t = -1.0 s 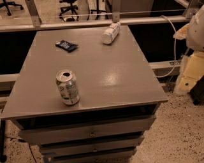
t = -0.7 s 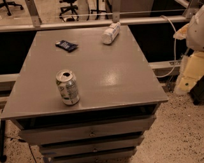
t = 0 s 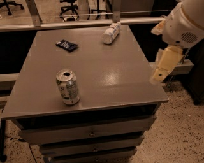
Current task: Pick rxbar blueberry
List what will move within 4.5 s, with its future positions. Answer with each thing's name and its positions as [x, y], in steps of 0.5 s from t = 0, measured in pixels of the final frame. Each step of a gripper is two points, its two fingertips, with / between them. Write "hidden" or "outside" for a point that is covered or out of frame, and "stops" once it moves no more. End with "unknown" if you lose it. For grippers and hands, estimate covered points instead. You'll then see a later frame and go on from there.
robot gripper: [154, 82]/[152, 32] [123, 70]/[126, 24] [107, 63]/[111, 20] [96, 60]/[103, 23] [84, 56]/[95, 26] [75, 54]/[88, 29] [68, 53]/[82, 32] [63, 53]/[78, 34] [62, 54]/[75, 36] [62, 52]/[70, 40]

